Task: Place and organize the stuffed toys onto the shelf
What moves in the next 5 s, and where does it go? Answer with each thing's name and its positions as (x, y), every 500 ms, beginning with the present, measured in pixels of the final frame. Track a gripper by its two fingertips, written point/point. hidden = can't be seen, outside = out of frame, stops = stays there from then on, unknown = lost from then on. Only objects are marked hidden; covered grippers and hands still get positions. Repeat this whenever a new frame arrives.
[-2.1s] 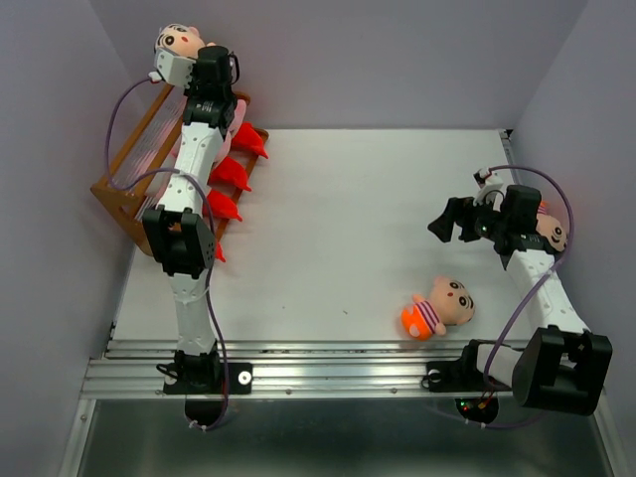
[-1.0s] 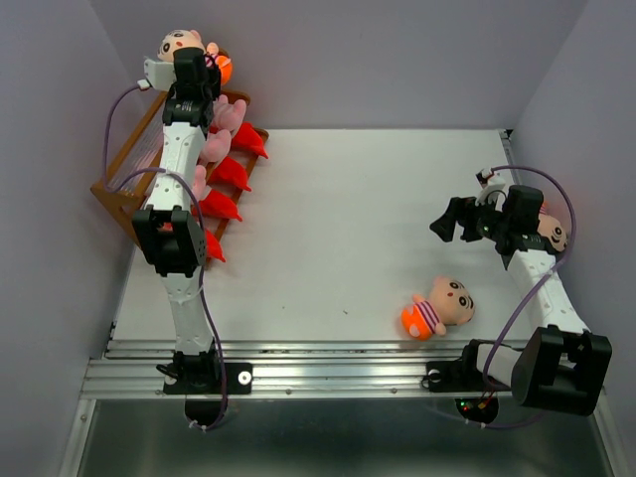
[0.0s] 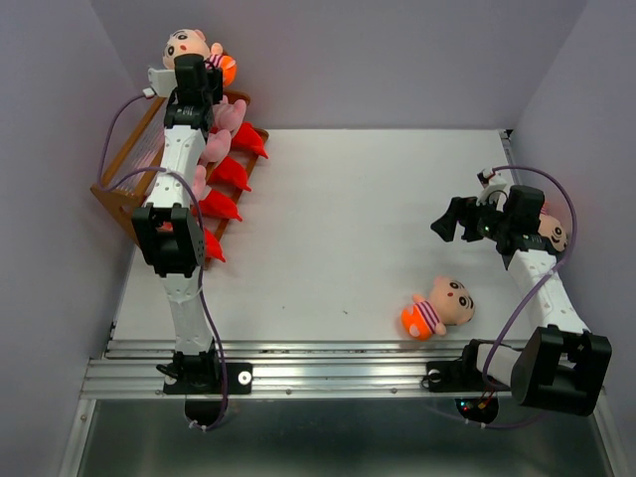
boy doll with orange shorts: (543, 226) (543, 226) (543, 226) (543, 226) (543, 226) (543, 226) (543, 226) (543, 226) hidden (543, 226) (501, 239)
robot's left gripper: (218, 79)/(218, 71) (216, 77)/(215, 72) (210, 75)/(209, 71) (210, 82)/(207, 67) (213, 90)/(208, 59) (208, 92)/(204, 57) (203, 118)/(216, 89) (307, 222)/(329, 234) (339, 280)/(362, 294) (329, 287)/(353, 296) (323, 288)/(345, 293)
robot's right gripper: (432, 224)/(458, 220) (432, 224)/(458, 220) (433, 224)/(459, 220) (433, 224)/(459, 220) (433, 224)/(459, 220) (433, 224)/(459, 220) (427, 231)/(450, 219) (435, 232)/(462, 222) (516, 240)/(554, 234) (530, 245)/(563, 235) (537, 238)/(537, 238)

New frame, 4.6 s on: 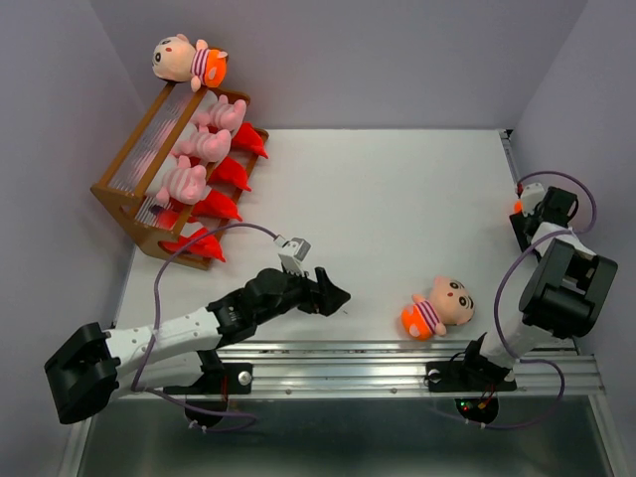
boy doll with orange shorts: (543, 226) (491, 242) (439, 259) (425, 274) (425, 279) (415, 267) (395, 250) (374, 232) (376, 229) (383, 229) (387, 233)
boy doll with orange shorts: (439, 308) (439, 308) (439, 308) (439, 308) (439, 308) (430, 302) (429, 299) stops
robot's left gripper: (326, 287)/(349, 294) (326, 287)/(347, 292) (346, 262)/(362, 257) (390, 265)/(405, 257) (404, 278)/(408, 277) (400, 273)/(401, 273) (353, 245)/(354, 245) (361, 249)/(362, 249) (379, 245)/(380, 245) (387, 248)/(388, 248) (377, 256)/(401, 262)
robot's right gripper: (532, 244)/(558, 237) (531, 231)/(531, 231) (460, 261)/(460, 261) (446, 274)/(446, 274) (445, 275)/(445, 275) (439, 291)/(449, 258) (442, 246)/(457, 230) (415, 220)/(427, 226) (396, 211)/(407, 219) (391, 217)/(392, 218) (396, 216)/(396, 216)

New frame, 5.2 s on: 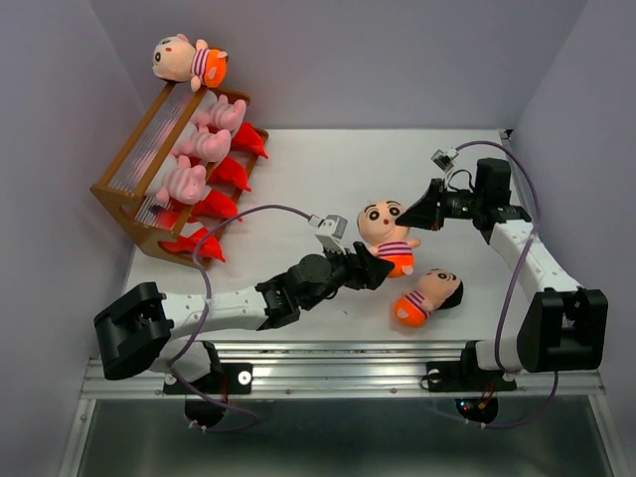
boy doll with orange shorts: (387, 236) (389, 243) (389, 243) (373, 232) (312, 186) (223, 107) (162, 99) (166, 101) (163, 96) stops
robot's left gripper: (372, 259)/(394, 263) (383, 272)/(400, 277) (389, 269)/(393, 270) (381, 264)/(382, 264) (321, 225)/(322, 225) (242, 137)/(243, 137) (185, 122)/(186, 121) (187, 118)/(187, 117) (185, 111)/(185, 110) stops
robot's right gripper: (395, 219)/(395, 219) (394, 228)/(394, 228) (395, 228)/(395, 228) (396, 234)/(398, 218) (413, 223)/(426, 210) (412, 233)/(425, 224) stops

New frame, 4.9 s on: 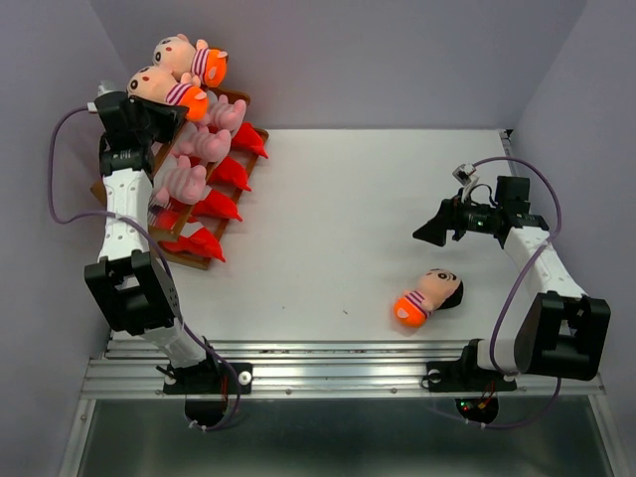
boy doll with orange shorts: (428, 296) (428, 296) (428, 296) (428, 296) (428, 296) (428, 296) (428, 296) (428, 296) (428, 296) (429, 298) (418, 286)
robot's left gripper: (185, 110)/(186, 109) (181, 109)/(181, 108) (179, 108)/(179, 107) (179, 119)/(183, 102) (179, 129)/(185, 98) (169, 130)/(184, 104) (257, 205)/(283, 208) (318, 270)/(346, 280) (327, 288)/(352, 295) (334, 294)/(359, 301) (351, 298)/(374, 310)
robot's right gripper: (413, 233)/(426, 223) (413, 233)/(427, 223) (413, 233)/(427, 223) (413, 233)/(427, 223) (413, 233)/(427, 223) (413, 233)/(428, 222) (419, 231)/(436, 219) (430, 241)/(452, 231) (437, 270)/(456, 259) (442, 282)/(447, 280) (436, 268)/(436, 268)

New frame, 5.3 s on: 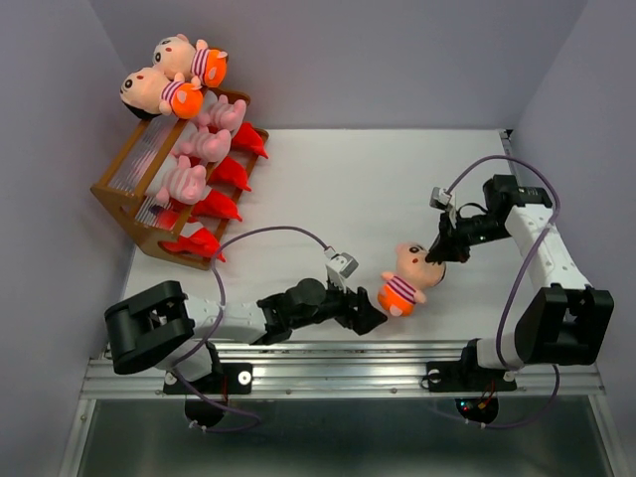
boy doll with orange shorts: (411, 278) (406, 279) (400, 274) (397, 267) (396, 266) (396, 264) (396, 262) (394, 262) (392, 261) (382, 255) (325, 213)
robot's left gripper: (366, 300)/(387, 316) (379, 299)/(396, 311) (381, 291)/(392, 296) (374, 284)/(382, 288) (369, 286)/(383, 291) (366, 288)/(378, 293) (365, 286)/(382, 292) (369, 286)/(384, 291) (373, 285)/(379, 286) (372, 284)/(372, 284) (329, 263)/(329, 263)
robot's right gripper: (425, 258)/(425, 258) (417, 262)/(417, 262) (415, 253)/(415, 253) (413, 247)/(413, 247) (413, 246)/(413, 246) (413, 242)/(413, 242) (413, 243)/(413, 243) (412, 246)/(412, 246) (411, 249)/(411, 249) (408, 262)/(416, 237) (416, 241)/(440, 228)

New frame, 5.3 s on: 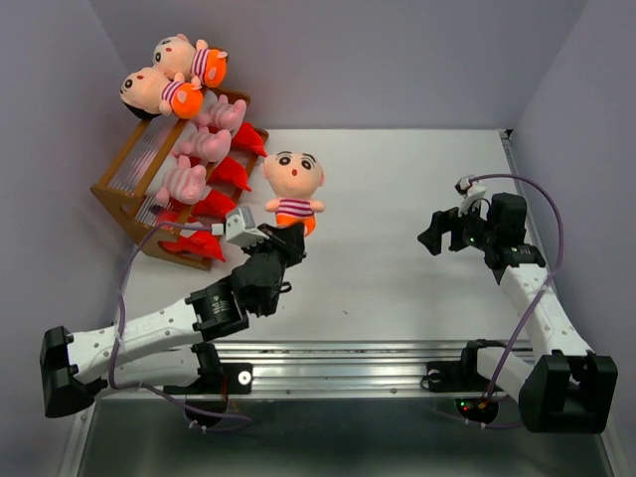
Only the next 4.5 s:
boy doll with orange shorts: (294, 191) (195, 143) (132, 135) (131, 134) (133, 133) (134, 133) (136, 132) stops
robot's left gripper: (298, 223)/(299, 223) (219, 173)/(219, 172) (165, 164)/(165, 163) (156, 158)/(156, 157) (163, 155)/(163, 154) (162, 153)/(162, 152) (164, 152)/(164, 150) (168, 155)/(167, 142) (168, 161)/(165, 132) (162, 160)/(160, 129)

